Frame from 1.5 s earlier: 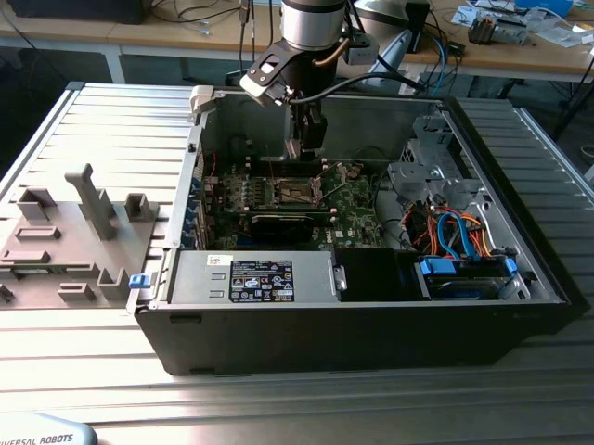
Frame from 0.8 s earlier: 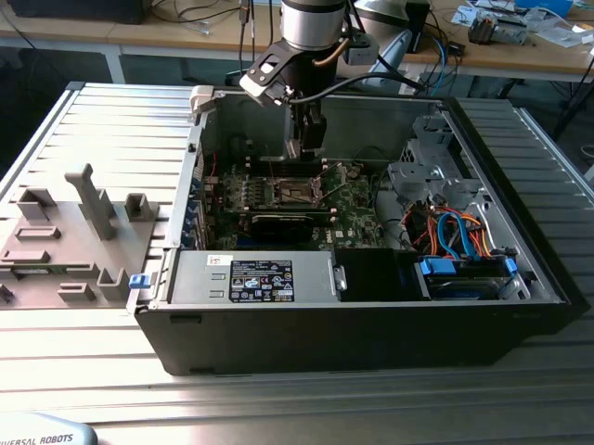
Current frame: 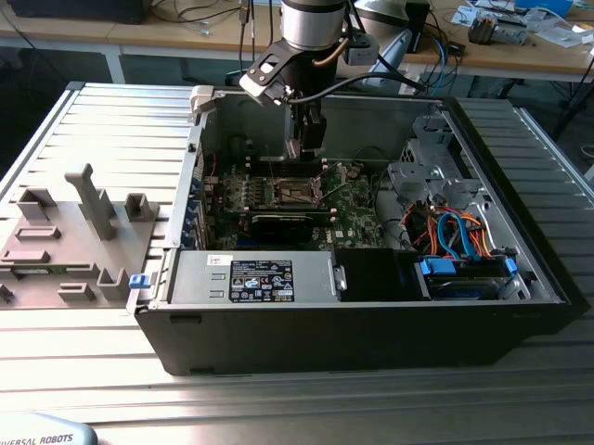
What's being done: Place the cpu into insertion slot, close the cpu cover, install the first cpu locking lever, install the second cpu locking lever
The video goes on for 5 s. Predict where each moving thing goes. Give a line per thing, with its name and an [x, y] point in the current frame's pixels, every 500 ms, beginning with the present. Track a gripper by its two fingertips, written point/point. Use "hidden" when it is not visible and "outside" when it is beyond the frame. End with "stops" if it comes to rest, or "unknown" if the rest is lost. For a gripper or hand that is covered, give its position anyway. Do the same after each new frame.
square cpu chip: [301, 157] [301, 158] [301, 159] [301, 159] [301, 160] [301, 160] [301, 160] [300, 161] [299, 170] [299, 178] [298, 181]
gripper: [306, 160]/[301, 143] [306, 160]/[301, 143] [306, 162]/[301, 145] [306, 162]/[301, 145] [306, 163]/[301, 145] [305, 163]/[301, 146] [306, 163]/[301, 146] [305, 164]/[301, 146] [304, 174]/[301, 157] [304, 180]/[300, 162] [303, 183]/[300, 166]

